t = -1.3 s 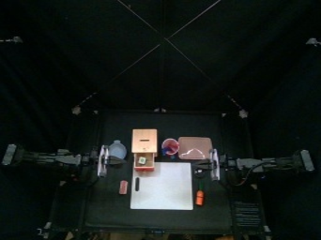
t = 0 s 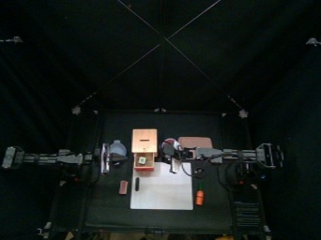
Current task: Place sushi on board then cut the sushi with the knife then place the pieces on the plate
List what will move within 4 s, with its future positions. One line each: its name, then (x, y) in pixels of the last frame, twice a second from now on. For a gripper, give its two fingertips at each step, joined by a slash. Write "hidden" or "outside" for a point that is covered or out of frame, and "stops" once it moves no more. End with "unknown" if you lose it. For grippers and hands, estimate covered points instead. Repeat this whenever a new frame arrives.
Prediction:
left gripper: (127, 158)/(127, 159) (127, 156)/(127, 158) (127, 155)/(127, 156) (126, 154)/(126, 155) (126, 154)/(126, 155) (126, 154)/(126, 155) (126, 153)/(126, 155) (126, 152)/(126, 153) (126, 150)/(126, 152)
right gripper: (159, 154)/(161, 163) (153, 155)/(153, 164) (146, 156)/(145, 165) (142, 157)/(139, 165) (143, 157)/(140, 165) (143, 157)/(140, 164) (142, 158)/(141, 163) (146, 157)/(145, 162) (149, 155)/(149, 161)

